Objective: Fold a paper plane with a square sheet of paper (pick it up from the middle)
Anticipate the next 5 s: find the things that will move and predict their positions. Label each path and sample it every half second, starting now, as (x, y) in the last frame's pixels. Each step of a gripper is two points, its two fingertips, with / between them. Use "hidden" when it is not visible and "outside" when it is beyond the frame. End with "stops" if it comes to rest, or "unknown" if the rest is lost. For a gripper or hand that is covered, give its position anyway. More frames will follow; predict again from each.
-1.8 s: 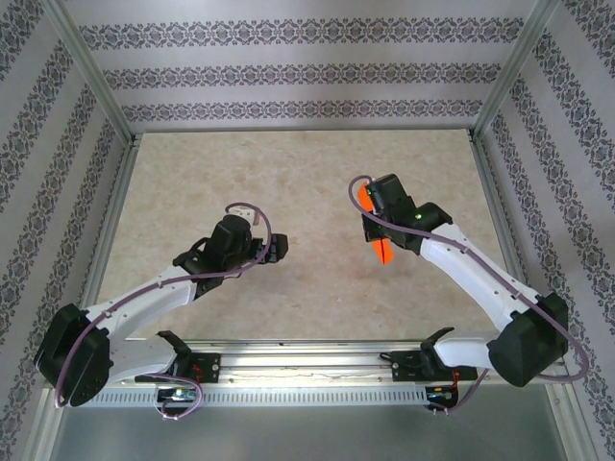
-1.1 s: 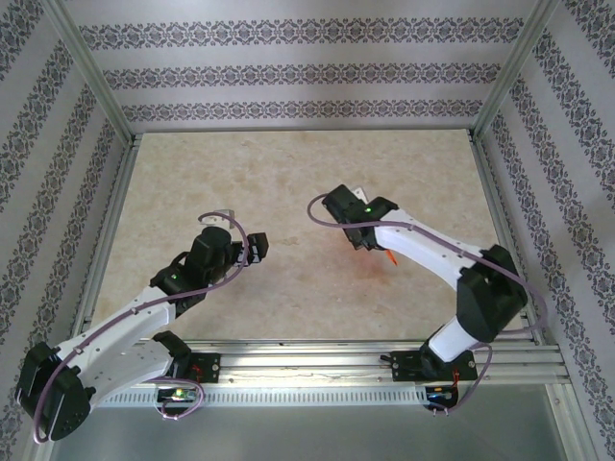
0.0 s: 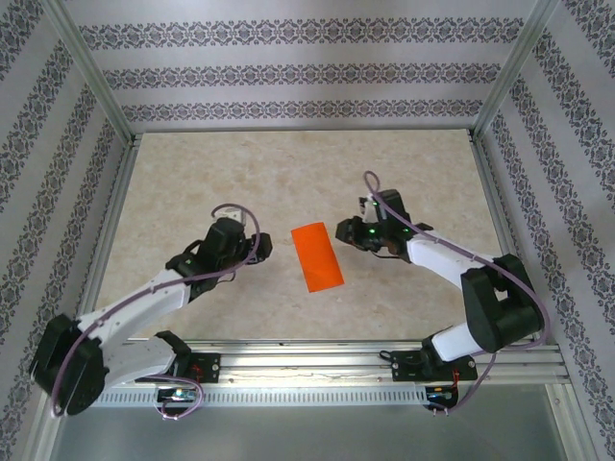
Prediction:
robot's left gripper: (243, 243)/(266, 240) (276, 253)/(292, 249) (285, 255)/(300, 250) (291, 262)/(304, 256) (296, 260)/(307, 254) (300, 259)/(309, 253) (303, 257)/(311, 252) (305, 255)/(306, 255) (298, 252)/(298, 252) stops
robot's right gripper: (334, 234)/(340, 237) (333, 255)/(334, 255) (325, 256)/(327, 257) (326, 259)/(328, 260) (326, 259)/(327, 260) (326, 259)/(327, 260) (326, 259)/(327, 260) (326, 258)/(329, 260) (318, 280)/(327, 272) (300, 296)/(306, 282) (300, 281)/(305, 272)

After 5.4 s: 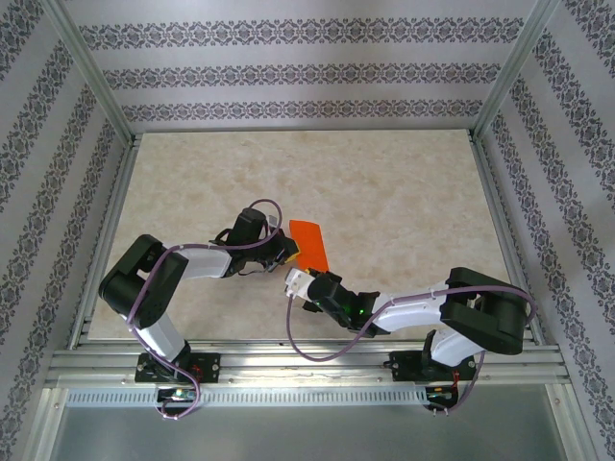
orange paper sheet: (310, 253) (310, 253) (307, 255) (303, 257) (301, 258) stops
robot's left gripper: (299, 252)/(299, 251) (299, 252)/(299, 251) (286, 254)/(296, 246) (282, 230)/(290, 226) (305, 228)/(309, 226) (304, 241)/(305, 240) stops
robot's right gripper: (302, 279)/(305, 274) (305, 277)/(305, 276) (303, 275)/(304, 275) (297, 275)/(297, 275) (296, 277)/(296, 277) (298, 272)/(298, 272) (305, 266)/(305, 266) (308, 270)/(308, 270) (300, 274)/(301, 274) (312, 270)/(313, 270) (311, 270)/(311, 270)

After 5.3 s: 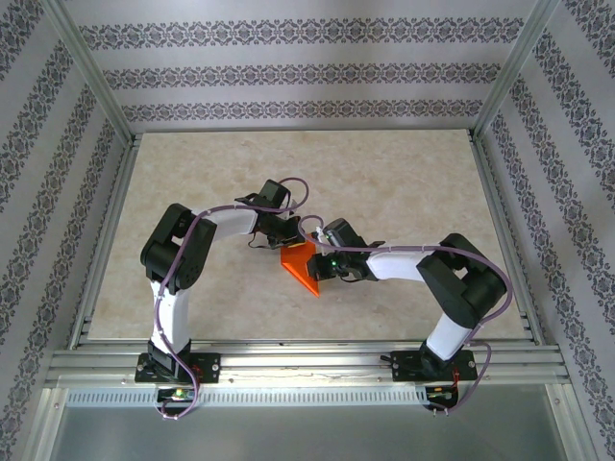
robot's left gripper: (302, 243)/(303, 243) (302, 243)/(303, 243) (302, 243)/(303, 243) (302, 244)/(302, 244) (300, 241)/(303, 240) (296, 244)/(297, 244) (292, 246)/(295, 245) (293, 255)/(294, 255) (301, 265)/(301, 265) (301, 269)/(301, 268) (300, 270)/(300, 270)

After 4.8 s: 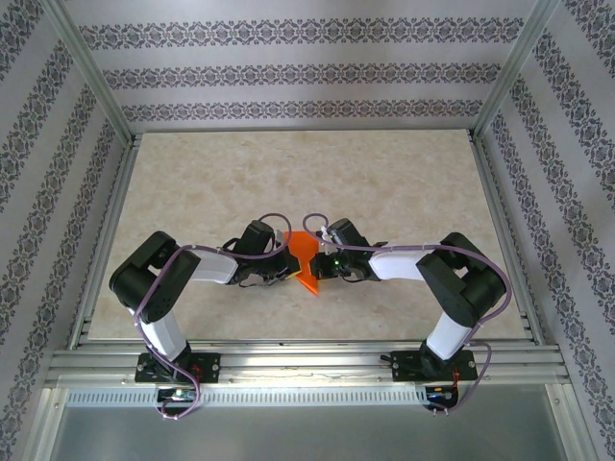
robot's right gripper: (311, 269)/(311, 269) (312, 258)/(319, 257) (305, 275)/(306, 275) (298, 280)/(298, 280) (300, 283)/(300, 283) (302, 288)/(302, 289) (302, 293)/(302, 294) (311, 305)/(311, 305) (307, 279)/(307, 279) (303, 288)/(304, 288) (303, 289)/(303, 289)

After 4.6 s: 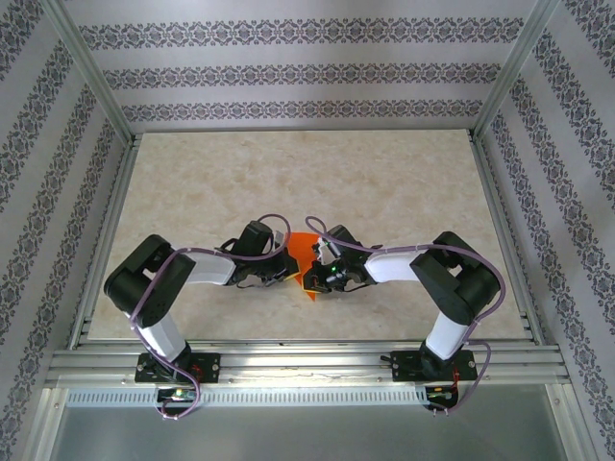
robot's left gripper: (299, 271)/(300, 271) (300, 276)/(300, 276) (295, 273)/(295, 273) (287, 268)/(287, 268) (278, 263)/(278, 263) (282, 259)/(282, 259) (288, 269)/(289, 269) stops
robot's right gripper: (303, 289)/(303, 289) (303, 289)/(303, 289) (303, 289)/(303, 289) (303, 289)/(303, 289) (303, 289)/(303, 289) (307, 290)/(307, 290) (307, 290)/(307, 290) (294, 282)/(294, 282) (308, 298)/(308, 298) (307, 285)/(307, 285) (319, 297)/(320, 298)

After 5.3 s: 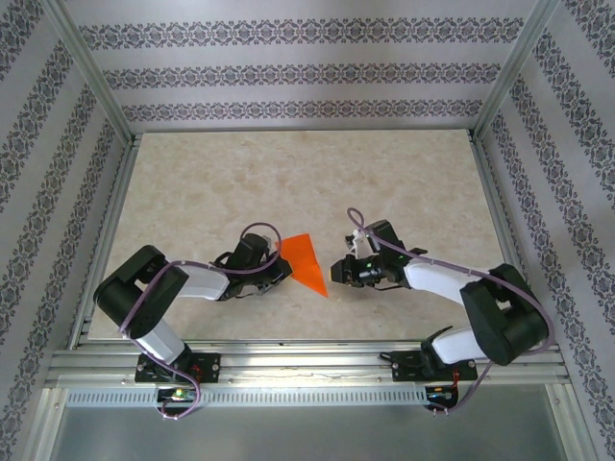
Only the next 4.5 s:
robot's left gripper: (291, 271)/(291, 271) (275, 260)/(281, 256) (276, 266)/(281, 263) (278, 269)/(282, 266) (275, 266)/(281, 262) (274, 268)/(282, 262) (274, 266)/(282, 260) (277, 265)/(286, 258) (283, 260)/(291, 252) (286, 253)/(293, 245)
robot's right gripper: (329, 279)/(332, 280) (321, 267)/(327, 268) (316, 266)/(320, 267) (315, 266)/(317, 267) (316, 262)/(316, 263) (313, 261)/(314, 261) (312, 258)/(312, 258) stops

